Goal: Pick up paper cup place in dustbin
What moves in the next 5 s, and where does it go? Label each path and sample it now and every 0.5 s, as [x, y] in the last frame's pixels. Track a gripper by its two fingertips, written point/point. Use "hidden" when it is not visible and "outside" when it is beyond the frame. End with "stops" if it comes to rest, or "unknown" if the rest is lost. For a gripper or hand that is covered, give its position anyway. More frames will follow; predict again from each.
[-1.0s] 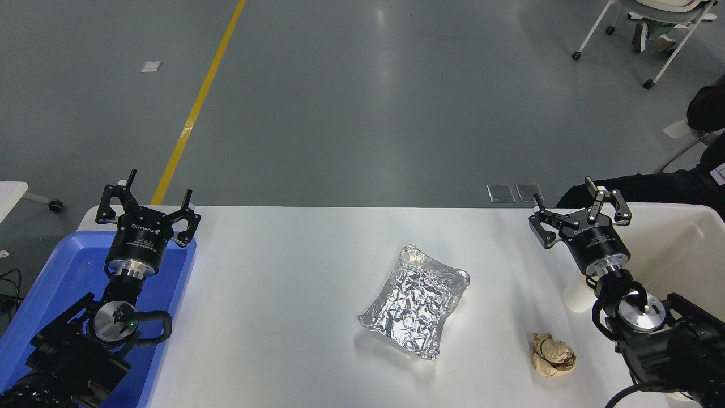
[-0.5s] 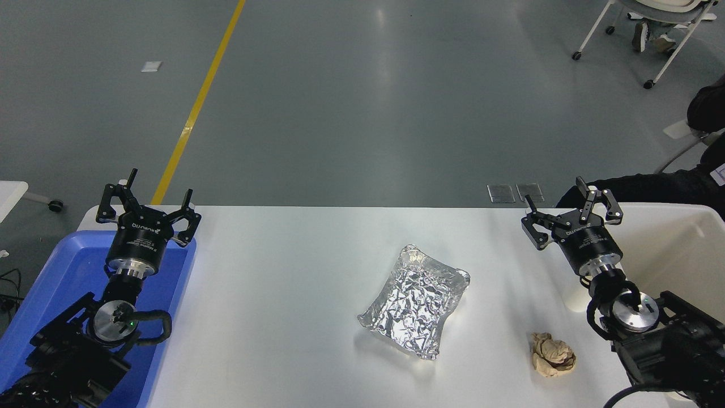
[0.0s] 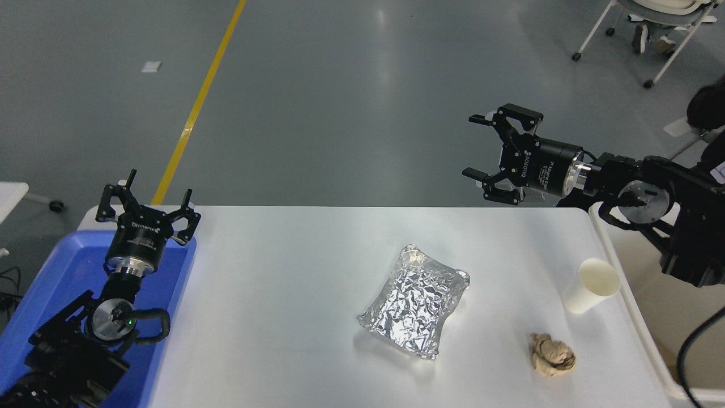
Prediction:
white paper cup: [591, 286] [591, 286] [591, 286] [591, 286] [591, 286] [591, 286] [591, 286] [592, 282] [593, 268] [608, 223] [638, 181]
robot's right gripper: [485, 121]/[470, 170] [429, 188]/[469, 208] [464, 205]/[522, 206] [498, 211]/[563, 212] [591, 228]/[654, 224] [632, 256]/[688, 258] [605, 274]/[643, 278] [618, 282]/[618, 282] [612, 274]/[612, 274] [630, 212]/[630, 212] [656, 164]/[656, 164]

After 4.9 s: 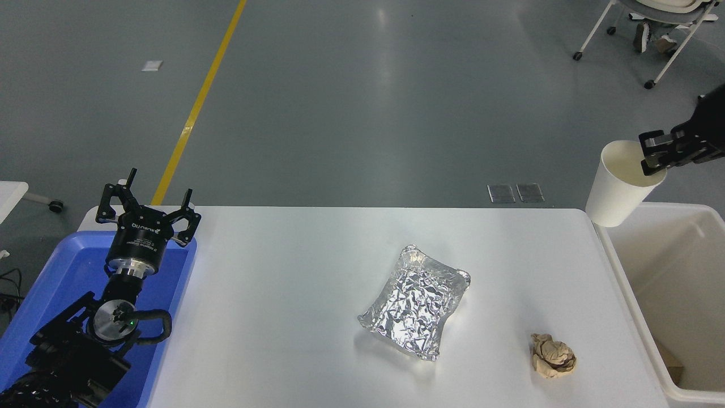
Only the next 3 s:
white paper cup: [623, 184] [684, 175] hidden [697, 280] [685, 289] hidden hidden
robot's right gripper: [651, 170]/[651, 170] [689, 156]/[689, 156] outside outside [715, 298]/[715, 298] [682, 280]/outside [637, 213]/[695, 223]

